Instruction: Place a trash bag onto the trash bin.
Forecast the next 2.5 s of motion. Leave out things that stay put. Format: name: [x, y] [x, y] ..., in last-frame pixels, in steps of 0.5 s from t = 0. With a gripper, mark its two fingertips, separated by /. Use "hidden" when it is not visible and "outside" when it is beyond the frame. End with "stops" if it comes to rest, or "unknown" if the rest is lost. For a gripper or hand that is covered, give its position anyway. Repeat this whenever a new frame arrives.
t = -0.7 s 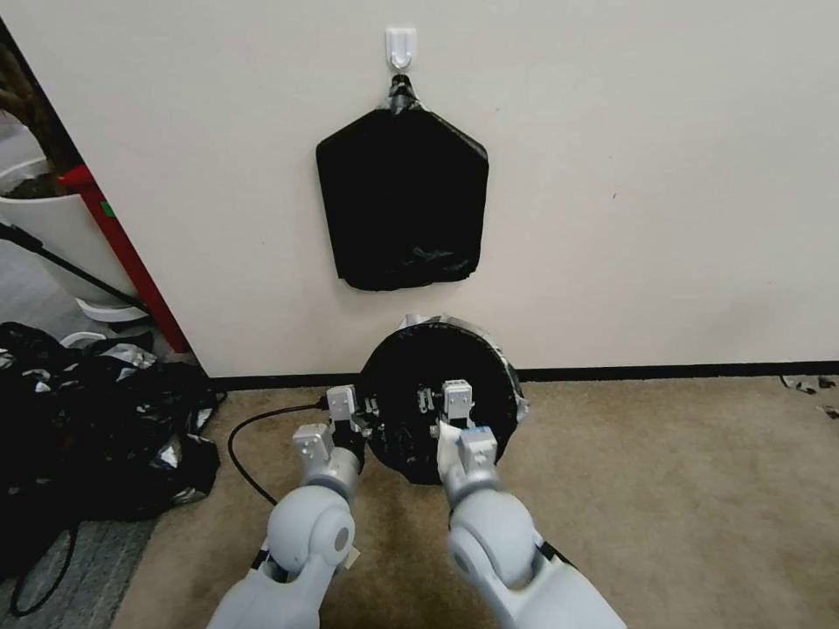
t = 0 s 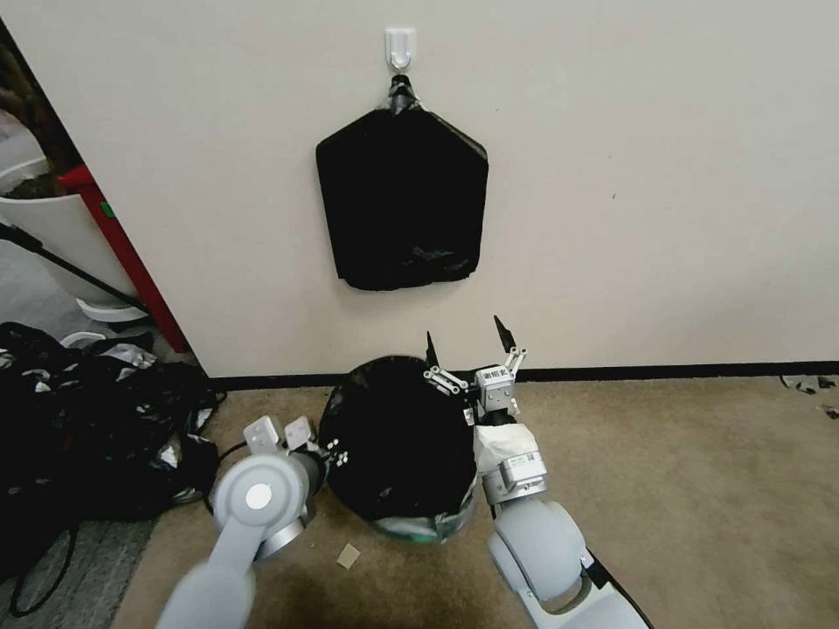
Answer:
trash bin lined with black bag: [400, 448] [392, 470] [398, 465] [404, 459] stops
robot's left gripper: [345, 448]/[345, 448] [332, 488]/[332, 488] [333, 482]/[350, 468] [262, 427]/[310, 401] [267, 320]/[328, 320] [274, 318]/[334, 318]
robot's right gripper: [494, 318]/[429, 333] [494, 331]/[430, 345] [492, 339]/[430, 352] [533, 345]/[472, 344] [648, 356]/[578, 348] [645, 349]/[575, 342]

